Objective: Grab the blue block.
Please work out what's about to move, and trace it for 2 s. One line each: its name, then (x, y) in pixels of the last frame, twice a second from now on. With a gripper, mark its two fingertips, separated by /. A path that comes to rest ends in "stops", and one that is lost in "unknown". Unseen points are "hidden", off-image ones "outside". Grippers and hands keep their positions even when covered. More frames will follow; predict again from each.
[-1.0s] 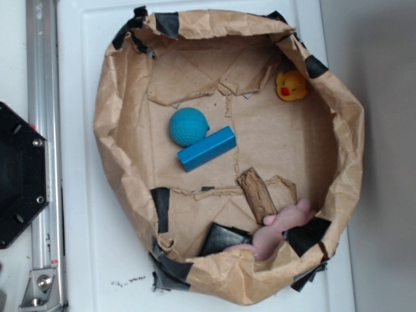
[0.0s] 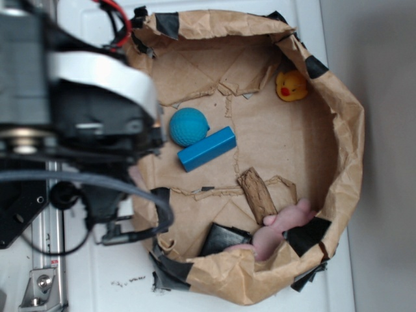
robot's right gripper: (107, 124)/(113, 206) (176, 120)/(188, 189) (208, 118)/(220, 178) (230, 140)/(229, 197) (225, 162)/(218, 203)

